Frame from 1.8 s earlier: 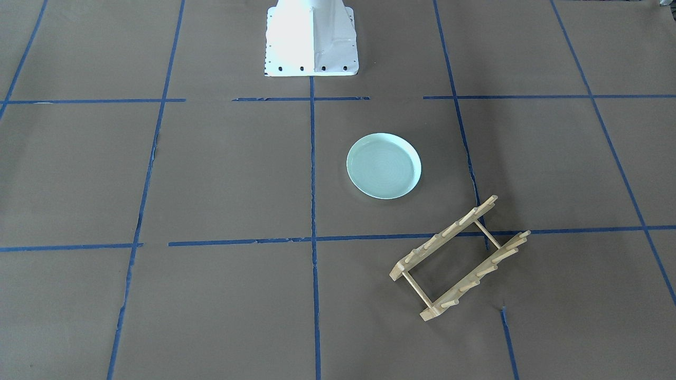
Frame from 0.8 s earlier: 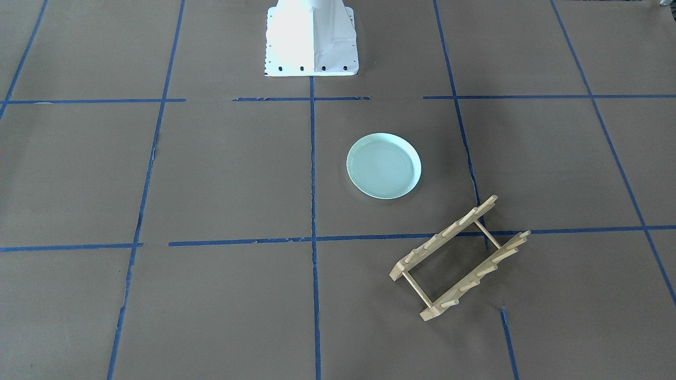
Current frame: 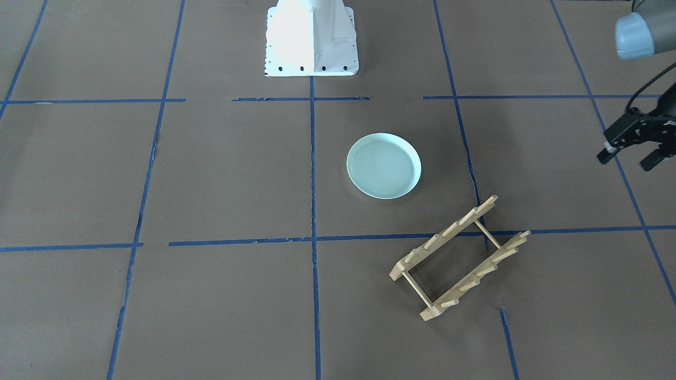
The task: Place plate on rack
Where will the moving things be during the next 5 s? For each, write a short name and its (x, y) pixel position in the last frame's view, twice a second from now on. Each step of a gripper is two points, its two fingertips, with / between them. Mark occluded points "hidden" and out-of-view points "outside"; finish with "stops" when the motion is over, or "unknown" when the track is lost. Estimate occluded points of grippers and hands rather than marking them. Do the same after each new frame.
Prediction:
pale green plate: (383, 166) (383, 166) (383, 166) (383, 166) (379, 161) (374, 156) (364, 158) (357, 170) (387, 181) (430, 215) (473, 248)
robot's left gripper: (563, 179)/(523, 177) (435, 159)/(397, 172) (372, 158)/(339, 175) (366, 163)/(338, 178) (357, 169)/(346, 174) (346, 168)/(345, 168) (328, 154)/(327, 155) (326, 161)/(325, 161) (380, 148)/(380, 147) (446, 192)/(446, 192) (484, 234)/(484, 234)

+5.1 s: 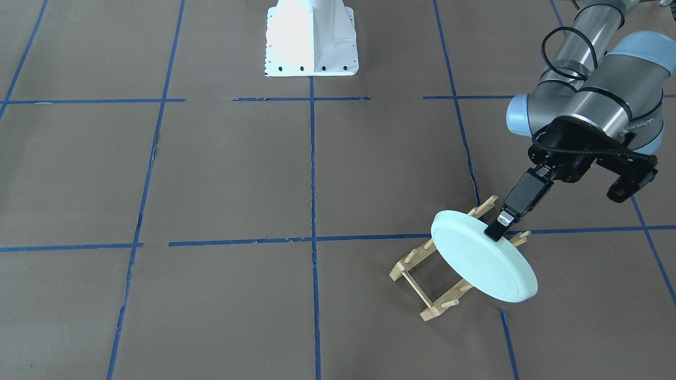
pale green plate: (484, 257) (487, 259) (481, 260) (469, 262) (457, 265) (445, 270) stops
robot's left gripper: (487, 238)/(487, 238) (492, 244)/(492, 244) (488, 249)/(488, 249) (471, 249)/(471, 248) (462, 249)/(460, 248) (464, 246)/(452, 246) (500, 216)/(469, 224) (580, 188)/(535, 189) outside/(654, 151) outside outside

